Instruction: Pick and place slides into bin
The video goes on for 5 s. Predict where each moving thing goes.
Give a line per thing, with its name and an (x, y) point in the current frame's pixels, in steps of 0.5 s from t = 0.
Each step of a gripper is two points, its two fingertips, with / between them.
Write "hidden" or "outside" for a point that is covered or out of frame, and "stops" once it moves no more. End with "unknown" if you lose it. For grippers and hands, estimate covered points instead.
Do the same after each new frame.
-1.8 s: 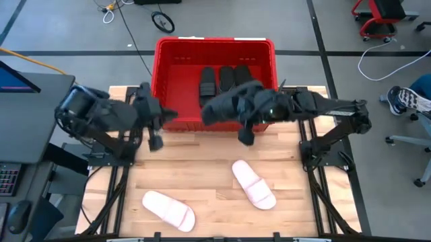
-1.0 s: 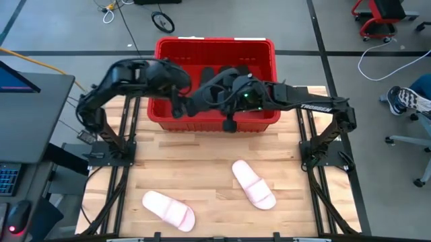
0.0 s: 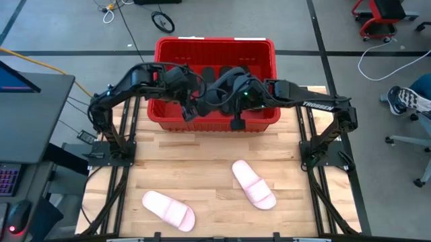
black slide sandal: (220, 90) (220, 89) (221, 88) (221, 86) (216, 82) (202, 70) (189, 62) (186, 74) (184, 78) (182, 83) (184, 85)
robot's left gripper: (192, 93)/(197, 103) (194, 95)/(199, 104) (195, 96)/(200, 105) (198, 98)/(201, 105) (198, 102)/(200, 104) (195, 96)/(198, 96) (184, 69)/(186, 69) (182, 91)/(184, 91) (181, 92)/(186, 92) (174, 91)/(182, 92) (185, 77)/(186, 77)
robot's right gripper: (219, 107)/(219, 106) (218, 103)/(218, 103) (219, 102)/(219, 101) (218, 103)/(218, 102) (224, 93)/(225, 86) (251, 75)/(255, 66) (262, 85)/(265, 77) (257, 91)/(259, 84) (251, 93)/(253, 86) stops

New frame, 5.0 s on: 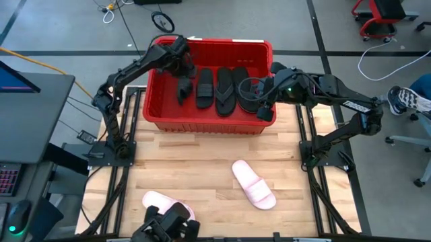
black slide sandal: (185, 85) (183, 85) (180, 85) (177, 85) stops
robot's left gripper: (184, 76)/(185, 76) (185, 88)/(185, 88) (182, 85)/(182, 85) (209, 80)/(210, 81) (203, 80)/(208, 85) (212, 75)/(212, 75) (196, 28)/(196, 28) (189, 28)/(189, 28) (189, 30)/(189, 30) (187, 35)/(188, 35) (188, 35)/(188, 35)
robot's right gripper: (250, 94)/(252, 87) (250, 94)/(252, 87) (250, 94)/(252, 87) (250, 94)/(252, 87) (249, 96)/(251, 89) (240, 92)/(240, 92) (215, 90)/(215, 90) (214, 90)/(214, 90) (208, 88)/(208, 88) (212, 84)/(212, 84) (211, 83)/(211, 83)

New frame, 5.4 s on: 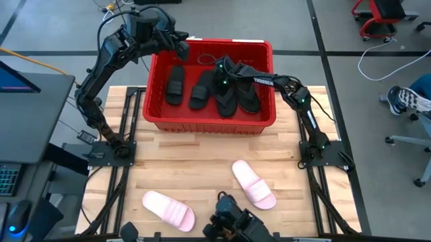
black slide sandal: (201, 89) (200, 91) (200, 91) (200, 91) (200, 91) (199, 90) (194, 88) (190, 84) stops
robot's left gripper: (188, 35)/(188, 35) (187, 35)/(188, 35) (188, 35)/(188, 35) (187, 46)/(187, 46) (212, 77)/(212, 77) (213, 98)/(213, 98) (203, 90)/(203, 90) (199, 84)/(199, 84) (221, 78)/(223, 80) (223, 90)/(226, 97) (225, 94)/(228, 99)
robot's right gripper: (210, 88)/(210, 88) (209, 89)/(209, 89) (207, 91)/(207, 91) (206, 82)/(206, 82) (223, 51)/(223, 51) (245, 50)/(246, 50) (242, 57)/(242, 57) (241, 66)/(241, 66) (251, 82)/(251, 81) (251, 94)/(252, 92) (250, 95)/(252, 91)

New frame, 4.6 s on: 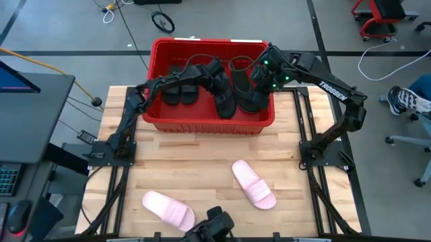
black flip-flop: (224, 94) (224, 94) (216, 73) (207, 53) (204, 45) (204, 46) (205, 47) (205, 48) (205, 49) (204, 50) (231, 77)
black flip-flop: (244, 90) (244, 90) (244, 90) (244, 90) (244, 90) (244, 90) (244, 90) (236, 91) (225, 92) (214, 93) (214, 93)
robot's left gripper: (224, 93)/(227, 100) (226, 94)/(228, 98) (227, 89)/(228, 89) (217, 61)/(218, 61) (207, 45)/(207, 45) (206, 46)/(207, 46) (206, 46)/(207, 46) (207, 47)/(208, 47) (207, 47)/(207, 47) (208, 53)/(208, 53) (231, 75)/(231, 75)
robot's right gripper: (251, 95)/(252, 92) (250, 94)/(252, 91) (250, 87)/(251, 84) (251, 81)/(252, 78) (246, 93)/(246, 93) (237, 100)/(237, 100) (231, 81)/(231, 81) (242, 90)/(242, 90) (215, 86)/(215, 86) (224, 86)/(224, 86) (249, 50)/(249, 50)

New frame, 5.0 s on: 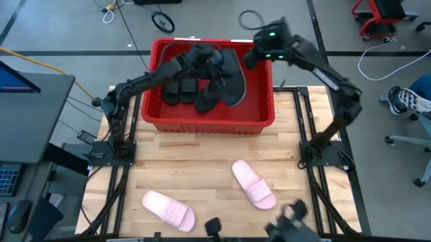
black flip-flop: (231, 77) (242, 90) (244, 91) (241, 94) stops
black flip-flop: (214, 93) (214, 93) (214, 93) (214, 93) (214, 93) (214, 93) (214, 93) (215, 87) (213, 86) (211, 85) (208, 84)
robot's left gripper: (231, 75)/(231, 75) (245, 89)/(245, 89) (245, 89)/(246, 90) (242, 86)/(246, 90) (224, 82)/(226, 87) (218, 90)/(221, 96) (215, 93)/(218, 97) (217, 87)/(217, 87) (214, 83)/(214, 83) (214, 89)/(214, 89) (209, 82)/(210, 82)
robot's right gripper: (249, 50)/(249, 50) (269, 48)/(269, 48) (261, 59)/(261, 59) (258, 68)/(259, 67) (265, 79)/(265, 78) stops

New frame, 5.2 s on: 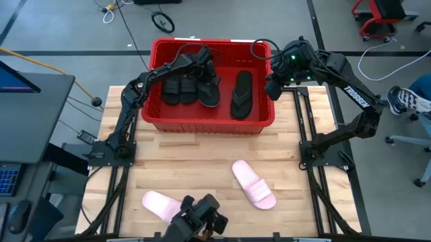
robot's left gripper: (208, 82)/(211, 83) (212, 80)/(219, 83) (237, 96)/(239, 103) (241, 95)/(245, 101) (240, 95)/(244, 99) (242, 96)/(242, 96) (242, 95)/(244, 96) (244, 97)/(249, 103) (245, 98)/(248, 100) (244, 95)/(244, 96) (245, 87)/(246, 88)

